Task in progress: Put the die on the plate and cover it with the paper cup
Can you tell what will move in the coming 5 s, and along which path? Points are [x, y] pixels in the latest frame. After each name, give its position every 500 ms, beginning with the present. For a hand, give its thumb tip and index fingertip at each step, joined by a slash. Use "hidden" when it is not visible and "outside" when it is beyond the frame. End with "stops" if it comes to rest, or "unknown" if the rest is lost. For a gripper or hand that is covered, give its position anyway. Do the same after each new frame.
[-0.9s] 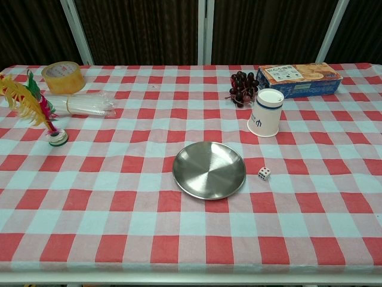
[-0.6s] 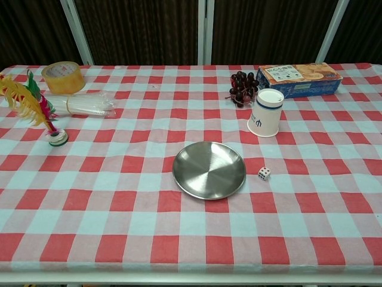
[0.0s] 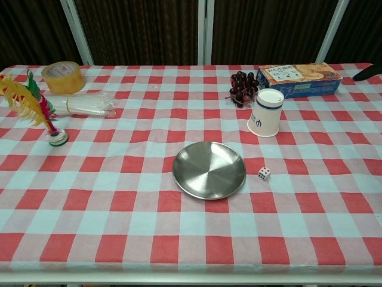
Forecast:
white die: [264, 173] [264, 173] [264, 173] [260, 162] [221, 164] [207, 167] [203, 169] [203, 169] [203, 169] hidden hidden
white paper cup: [266, 113] [266, 113] [266, 113] [266, 113] [266, 113] [266, 113] [266, 113] [265, 112] [259, 114] [228, 138] [204, 154]
robot hand: [353, 78]/[364, 37] [289, 175]/[270, 154] [273, 179]/[259, 166] [263, 168]/[254, 159] [224, 170]/[215, 162] [249, 125]/[236, 88] [289, 94]/[276, 41] [283, 111]/[277, 72] [260, 114]/[254, 91] [231, 140]/[217, 117] [208, 158]/[189, 136]

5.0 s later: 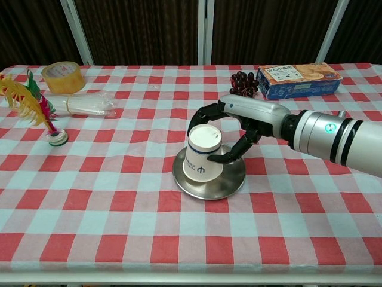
white paper cup: [204, 154] [202, 161] [202, 168] [206, 155] [206, 155] [205, 156] [201, 164] [201, 167] [198, 153] [244, 127] [264, 118]
round steel plate: [209, 170] [208, 175] [208, 173] [205, 177] [205, 177] [205, 177] [205, 177] [205, 178] [204, 170] stops
robot hand: [208, 158]/[189, 136] [206, 166]/[186, 143] [207, 173]/[186, 149] [210, 160]/[191, 137] [210, 159]/[191, 137] [208, 160]/[190, 137] [206, 169]/[186, 146] [205, 173]/[184, 150] [204, 158]/[184, 134] [249, 131]/[234, 106] [311, 97]/[295, 58]

